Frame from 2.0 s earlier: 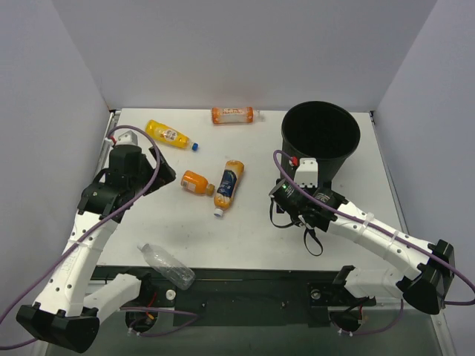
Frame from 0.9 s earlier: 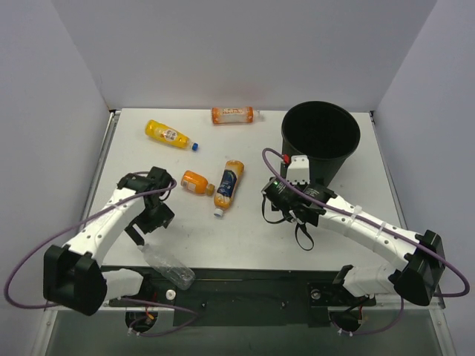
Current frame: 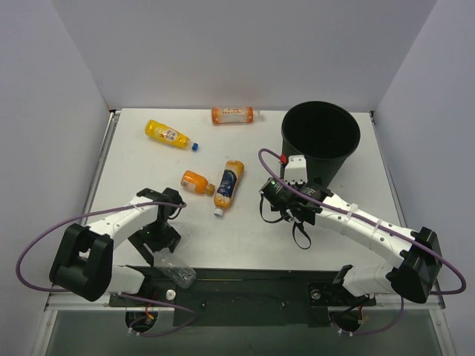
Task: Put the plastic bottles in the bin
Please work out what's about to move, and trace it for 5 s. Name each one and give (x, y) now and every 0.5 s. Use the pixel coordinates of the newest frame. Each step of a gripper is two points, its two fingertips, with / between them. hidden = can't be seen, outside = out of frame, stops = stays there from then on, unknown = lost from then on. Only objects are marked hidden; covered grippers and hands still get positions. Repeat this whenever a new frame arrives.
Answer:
clear plastic bottle: (169, 265) (177, 242) (193, 206) (202, 192) (262, 133) (338, 92) (336, 101) hidden hidden hidden hidden
robot's left gripper: (151, 266)/(170, 253) (160, 237)/(177, 225) (182, 193)/(199, 187) (192, 185)/(207, 177) (190, 182)/(208, 175) (189, 188)/(207, 181) (187, 190)/(206, 183) (186, 190)/(205, 182) (181, 196)/(201, 186) (177, 204)/(199, 190) (182, 194)/(198, 177)
robot's right gripper: (284, 199)/(313, 198) (261, 201)/(290, 198) (198, 201)/(221, 194) (194, 211)/(205, 207) (251, 147)/(263, 148) (317, 108)/(332, 113) (318, 113)/(334, 119) (313, 115)/(332, 122) (313, 118)/(338, 126) (290, 156)/(315, 158) (300, 161)/(326, 165)

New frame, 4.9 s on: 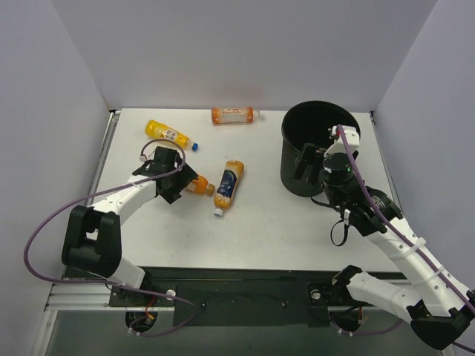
small orange bottle: (197, 183) (197, 183) (199, 176) (207, 169) (214, 165) (217, 158) (251, 136) (319, 109) (315, 127) (306, 148) (304, 151)
robot's left gripper: (180, 196)/(196, 179) (188, 191)/(202, 175) (191, 181)/(204, 169) (199, 170)/(212, 161) (207, 171)/(217, 162) (206, 173)/(218, 161) (201, 165)/(213, 156) (195, 164)/(209, 154) (172, 167)/(190, 152) (164, 166)/(178, 148) (162, 142)/(174, 124)
robot's right gripper: (298, 161)/(324, 165) (301, 166)/(326, 170) (285, 166)/(311, 166) (222, 177)/(244, 167) (211, 185)/(229, 179) (212, 184)/(221, 181) (261, 141)/(271, 141) (313, 122)/(326, 125) (305, 129)/(330, 136) (280, 167)/(307, 166) (321, 168)/(352, 174)

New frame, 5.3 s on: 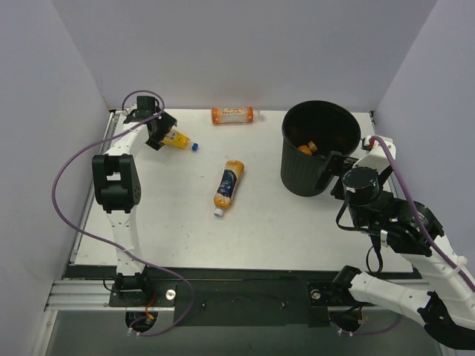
yellow bottle with blue cap: (170, 136) (170, 137) (172, 142) (198, 150) (227, 160) (235, 159) (274, 139) (328, 117) (323, 136) (325, 141) (326, 143)
orange bottle with dark blue label: (229, 186) (229, 186) (229, 186) (229, 186) (229, 186) (229, 186) (229, 186) (229, 186) (229, 186) (231, 184) (236, 178)
robot's left gripper: (163, 143)/(175, 125) (164, 147)/(175, 130) (168, 151)/(178, 140) (205, 148)/(215, 142) (224, 167)/(233, 161) (225, 168)/(234, 162) (221, 176)/(234, 170) (205, 202)/(225, 194) (207, 192)/(230, 189) (217, 187)/(237, 187) (216, 184)/(231, 185)
robot's right gripper: (323, 169)/(354, 176) (320, 171)/(351, 179) (296, 169)/(326, 172) (248, 172)/(276, 166) (220, 174)/(246, 170) (223, 183)/(231, 182) (267, 157)/(277, 157) (327, 118)/(339, 121) (322, 117)/(349, 124) (333, 156)/(361, 164) (317, 160)/(343, 168)

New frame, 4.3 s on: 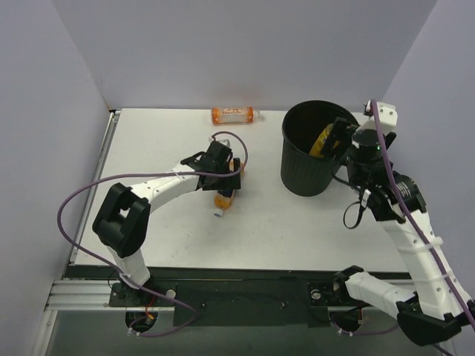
orange bottle with dark blue label: (229, 186) (234, 180) (239, 174) (244, 169) (258, 156) (280, 132) (298, 136) (307, 149) (301, 148) stops
robot's left gripper: (217, 187)/(239, 187) (217, 188)/(231, 190) (220, 163)/(235, 164) (237, 174)/(248, 175) (233, 177)/(250, 180) (222, 180)/(240, 184) (211, 187)/(231, 188) (195, 184)/(215, 175) (202, 146)/(218, 130) (222, 135)/(230, 117) (223, 127)/(228, 108)
robot's right gripper: (331, 138)/(359, 146) (329, 164)/(356, 172) (281, 144)/(305, 149) (249, 146)/(271, 151) (244, 152)/(251, 154) (294, 100)/(305, 103) (340, 75)/(364, 87) (329, 99)/(356, 111) (354, 148)/(382, 162) (359, 169)/(387, 183) (360, 165)/(388, 179)

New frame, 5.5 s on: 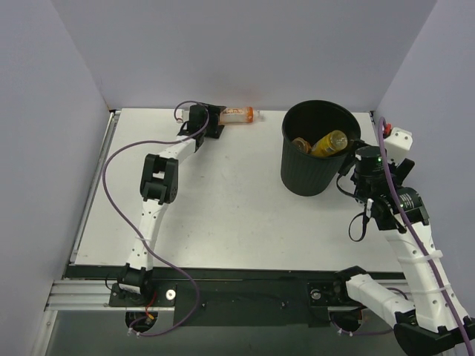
bottle with orange and white label: (235, 115) (235, 115) (232, 124) (223, 144) (213, 161) (210, 187) (211, 190) (241, 163) (269, 157) (298, 153) (319, 151)
robot's left gripper: (223, 125)/(225, 106) (223, 124)/(221, 105) (221, 126)/(220, 113) (208, 150)/(209, 137) (187, 155)/(197, 145) (192, 178)/(204, 171) (194, 180)/(205, 174) (186, 179)/(205, 172) (180, 178)/(199, 172) (180, 188)/(198, 180) (175, 186)/(192, 177)
robot's right gripper: (355, 163)/(383, 176) (354, 161)/(383, 173) (354, 160)/(383, 173) (337, 161)/(367, 170) (236, 177)/(263, 164) (209, 201)/(231, 187) (202, 196)/(216, 190) (228, 174)/(236, 172) (312, 73)/(324, 73) (306, 110)/(332, 111) (315, 107)/(346, 113)

